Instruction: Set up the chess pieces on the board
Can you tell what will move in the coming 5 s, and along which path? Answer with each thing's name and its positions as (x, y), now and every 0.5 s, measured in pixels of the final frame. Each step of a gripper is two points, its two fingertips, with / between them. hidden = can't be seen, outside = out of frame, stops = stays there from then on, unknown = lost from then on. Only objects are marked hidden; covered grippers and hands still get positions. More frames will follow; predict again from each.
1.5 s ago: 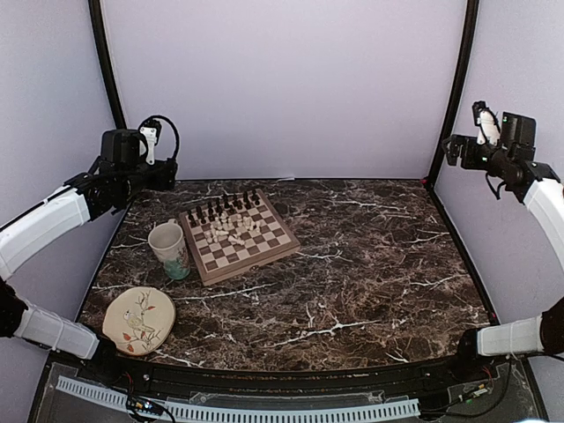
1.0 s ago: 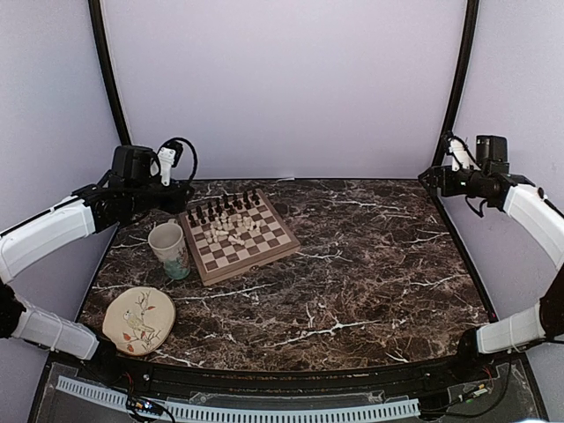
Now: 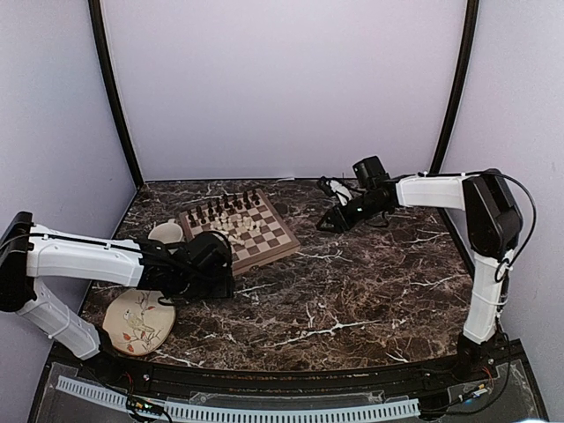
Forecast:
wooden chessboard: (238, 236) (238, 236) (238, 236) (238, 236) (245, 233) (253, 237) (262, 249) (268, 256) stops
white chess knight: (248, 223) (248, 223) (248, 223) (248, 223) (255, 222) (264, 228) (274, 241) (280, 249) stops
tall white chess piece: (221, 233) (221, 233) (221, 233) (221, 233) (227, 230) (236, 235) (244, 246) (249, 253) stops
robot's left gripper: (210, 286)/(234, 284) (205, 285)/(226, 277) (199, 276)/(217, 267) (198, 278)/(215, 270) (203, 273)/(213, 268) (214, 270)/(223, 268) (220, 285)/(228, 285) (212, 273)/(229, 272) (212, 275)/(223, 274) (222, 273)/(230, 272) (201, 271)/(214, 269)
robot's right gripper: (318, 228)/(326, 221) (305, 227)/(314, 223) (296, 233)/(305, 231) (288, 234)/(297, 232) (292, 236)/(296, 234) (307, 242)/(311, 241) (323, 265)/(326, 263) (324, 262)/(330, 258) (313, 247)/(319, 246) stops

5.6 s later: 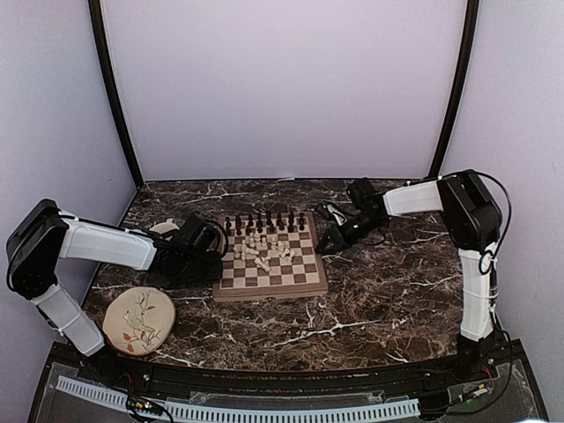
wooden chessboard: (269, 255) (277, 263) (279, 274) (279, 282) stops
white chess rook: (237, 251) (244, 258) (245, 269) (245, 276) stops
white chess knight: (281, 248) (289, 256) (292, 267) (293, 275) stops
tall white chess piece: (251, 251) (259, 258) (261, 269) (261, 277) stops
robot's left gripper: (214, 272)/(222, 271) (221, 280)/(226, 280) (222, 293)/(226, 294) (203, 280)/(227, 284) (190, 214)/(228, 228) (188, 197)/(224, 210) (181, 197)/(217, 210) (225, 212)/(237, 221) (245, 260)/(252, 269) (245, 267)/(252, 275) (244, 271)/(250, 278)
robot's right gripper: (317, 253)/(321, 252) (327, 268)/(331, 266) (335, 288)/(338, 286) (351, 258)/(357, 253) (385, 221)/(408, 198) (384, 215)/(407, 196) (377, 222)/(396, 205) (397, 214)/(414, 201) (399, 218)/(413, 203) stops

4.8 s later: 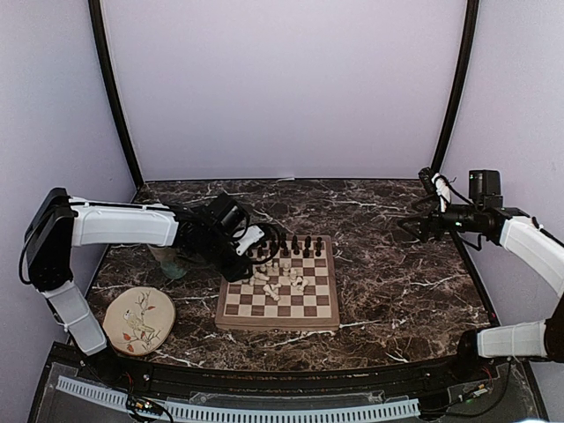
white chess rook: (245, 276) (245, 276) (235, 284) (221, 298) (224, 307) (228, 308) stops
robot's left gripper: (245, 268)/(251, 276) (245, 272)/(248, 275) (236, 266)/(239, 269) (219, 292)/(222, 295) (222, 301)/(225, 303) (228, 301)/(231, 304) (232, 301)/(234, 304) (231, 301)/(234, 304) (229, 301)/(233, 306) (227, 273)/(237, 283) (224, 199)/(257, 219)
robot's right gripper: (399, 222)/(412, 206) (399, 223)/(412, 207) (399, 223)/(412, 207) (399, 224)/(411, 208) (399, 226)/(411, 209) (398, 229)/(410, 212) (398, 229)/(410, 213) (398, 230)/(410, 214) (398, 231)/(410, 215) (398, 229)/(410, 214) (354, 195)/(362, 173)

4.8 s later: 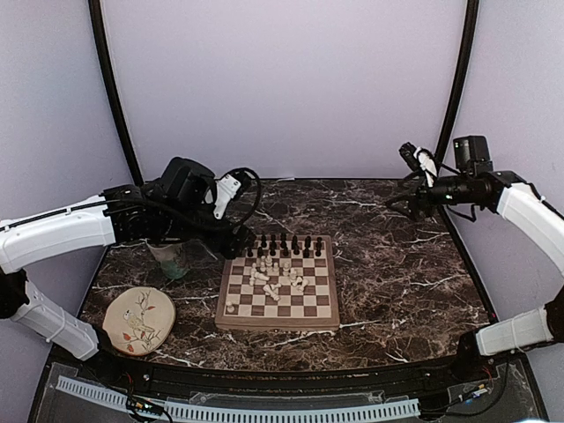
robot's left gripper: (225, 215)/(254, 239) (192, 198)/(226, 208) (213, 185)/(242, 190) (222, 201)/(244, 207) (215, 194)/(237, 199) stops
robot's right gripper: (386, 204)/(397, 185) (314, 217)/(318, 197) (303, 261)/(303, 247) (309, 292)/(305, 281) (304, 291)/(299, 280) (305, 293)/(301, 286) (308, 293)/(304, 285) (307, 281)/(305, 273) (300, 267)/(301, 257) (293, 279)/(294, 270) (290, 275)/(290, 274)

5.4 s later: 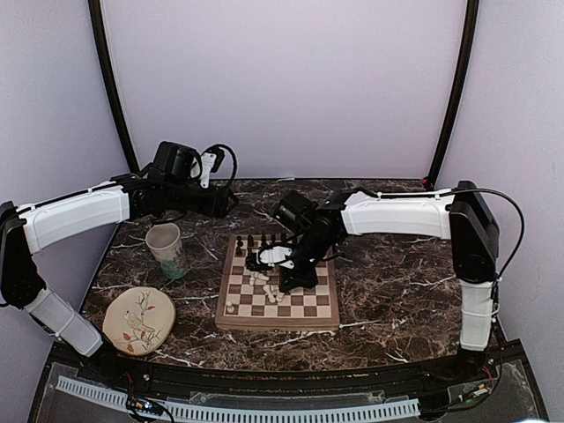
white chess knight: (280, 295) (283, 291) hidden hidden hidden (242, 305) stops
robot's left gripper: (216, 196)/(237, 202) (217, 197)/(238, 202) (217, 197)/(238, 202) (217, 197)/(238, 202) (215, 195)/(236, 200) (213, 193)/(234, 198) (212, 193)/(234, 198) (212, 193)/(234, 198) (213, 193)/(233, 199) (249, 229)/(264, 239) (237, 268)/(251, 277)
robot's right gripper: (283, 290)/(282, 288) (284, 294)/(284, 286) (281, 295)/(281, 291) (279, 311)/(278, 307) (252, 301)/(251, 296) (242, 305)/(241, 301) (245, 308)/(244, 303) (246, 310)/(244, 299) (282, 280)/(281, 267) (352, 259)/(356, 249) (361, 244)/(365, 233)

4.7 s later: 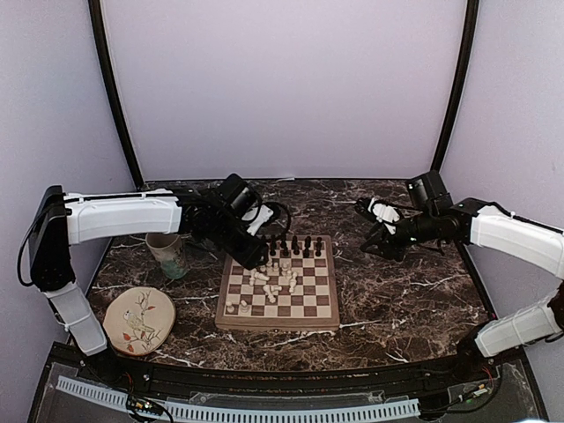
tall white chess piece: (261, 277) (261, 277) (261, 277) (261, 277) (255, 279) (252, 279) (250, 267) (266, 261) (275, 254) stops
robot's left gripper: (250, 248)/(265, 260) (236, 268)/(250, 276) (238, 277)/(253, 284) (242, 277)/(255, 283) (241, 280)/(245, 282) (238, 281)/(242, 282) (241, 271)/(245, 273) (260, 271)/(263, 273) (268, 266)/(271, 268) stops
robot's right gripper: (361, 249)/(365, 238) (361, 245)/(365, 234) (361, 246)/(365, 235) (360, 248)/(365, 237) (360, 249)/(364, 238) (359, 252)/(363, 242) (348, 231)/(352, 221) (316, 231)/(320, 224) (283, 237)/(287, 234) (279, 244)/(280, 243) (281, 242)/(282, 242)

